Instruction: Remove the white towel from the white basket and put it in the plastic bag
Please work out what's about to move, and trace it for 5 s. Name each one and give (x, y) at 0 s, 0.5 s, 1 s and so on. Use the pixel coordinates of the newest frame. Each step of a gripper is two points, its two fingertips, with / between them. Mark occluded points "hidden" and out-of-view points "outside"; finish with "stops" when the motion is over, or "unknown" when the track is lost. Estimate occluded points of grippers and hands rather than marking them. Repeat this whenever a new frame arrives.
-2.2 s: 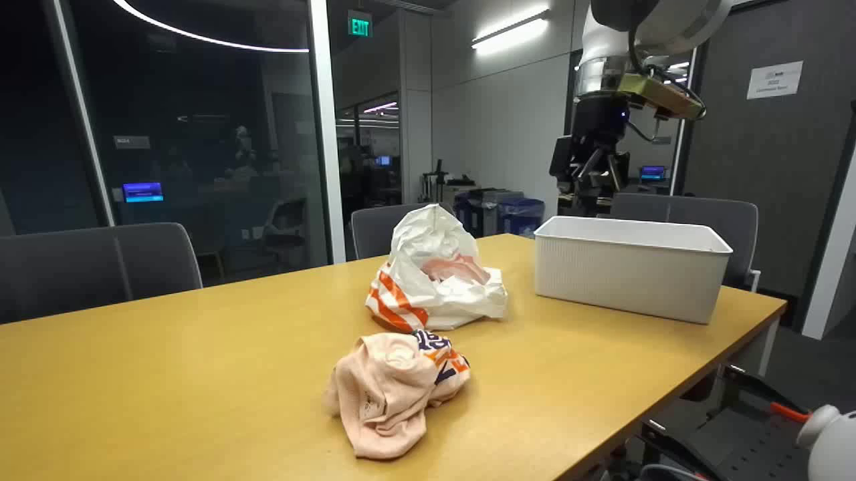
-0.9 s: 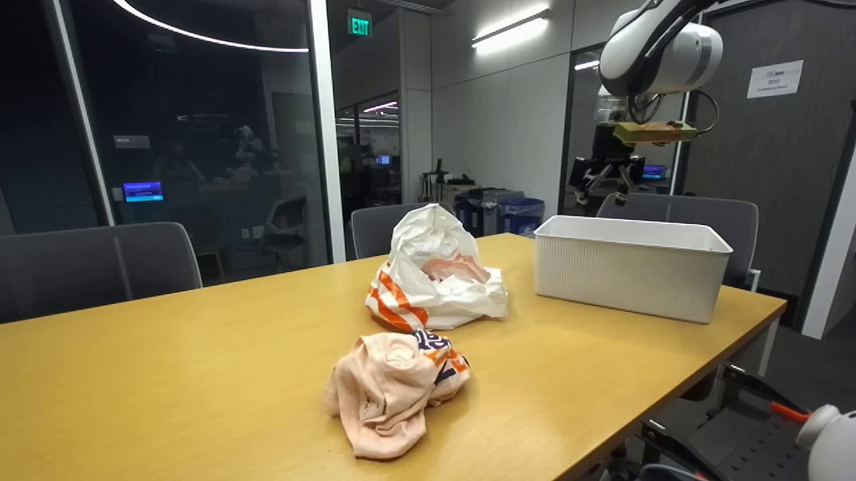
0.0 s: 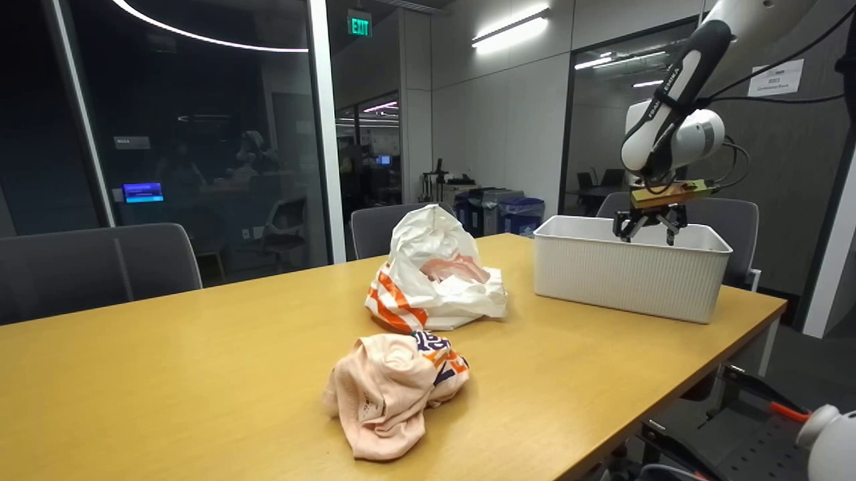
white towel: hidden hidden hidden hidden (579, 231) (553, 185) (539, 169) (534, 199) (515, 221) (490, 234) (465, 246)
gripper: (669, 244)/(631, 250) (681, 262)/(643, 267) (655, 265)/(642, 265) (643, 266)/(643, 266) (596, 220)/(596, 220) (555, 144)/(555, 144) (542, 120)/(542, 120) (548, 153)/(548, 153) (505, 187)/(505, 187) (475, 173)/(475, 174) (462, 205)/(462, 205)

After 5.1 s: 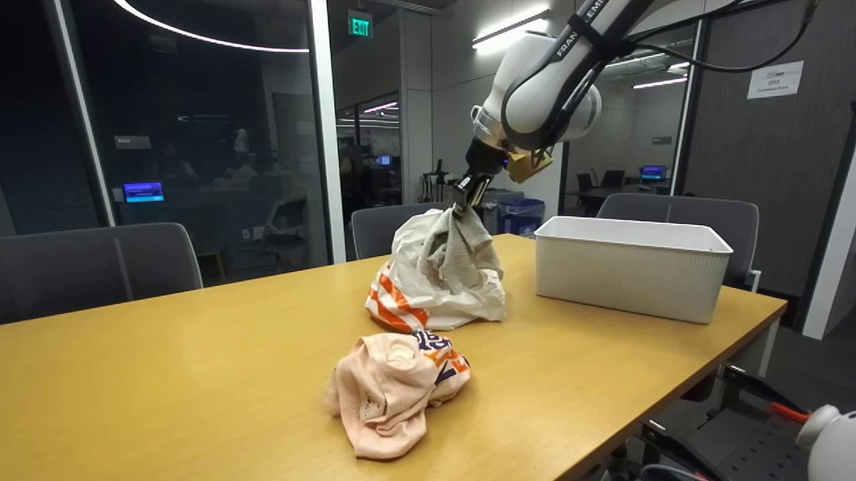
white towel: (459, 250) (456, 262) (454, 274) (452, 283) stops
gripper: (459, 216)/(458, 216) (443, 241)/(443, 241) (452, 252)/(452, 252) (443, 274)/(443, 274) (447, 277)/(442, 282) (467, 255)/(452, 263) (509, 247)/(489, 251) (498, 248)/(477, 253) (500, 249)/(481, 256) (481, 276)/(466, 285) (475, 287)/(472, 306)

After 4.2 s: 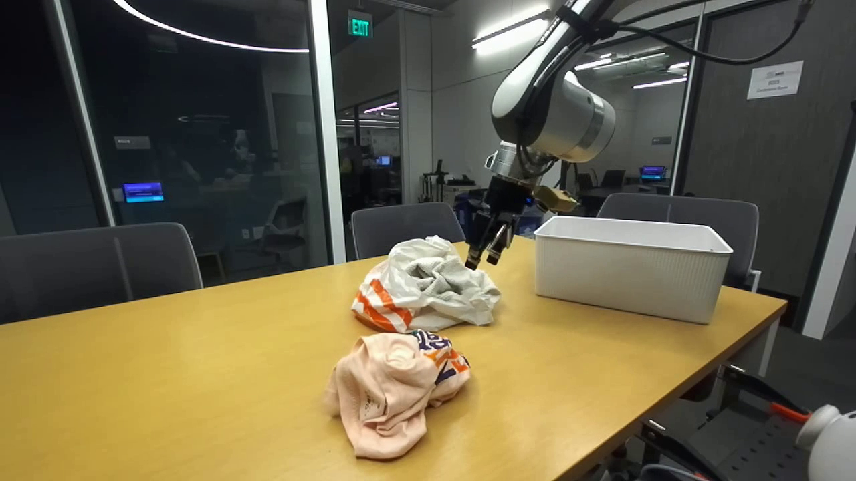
white and orange plastic bag: (421, 289) (421, 289) (421, 289) (421, 289) (421, 289) (420, 289) (425, 283) (466, 264) (485, 274) (491, 283) (491, 281)
gripper: (491, 263)/(473, 268) (480, 282)/(470, 296) (471, 286)/(471, 308) (472, 293)/(475, 317) (467, 305)/(470, 317) (474, 300)/(475, 303) (478, 258)/(478, 262) (498, 196)/(499, 200) (515, 232)/(515, 236) (517, 257)/(516, 259) (512, 221)/(509, 225)

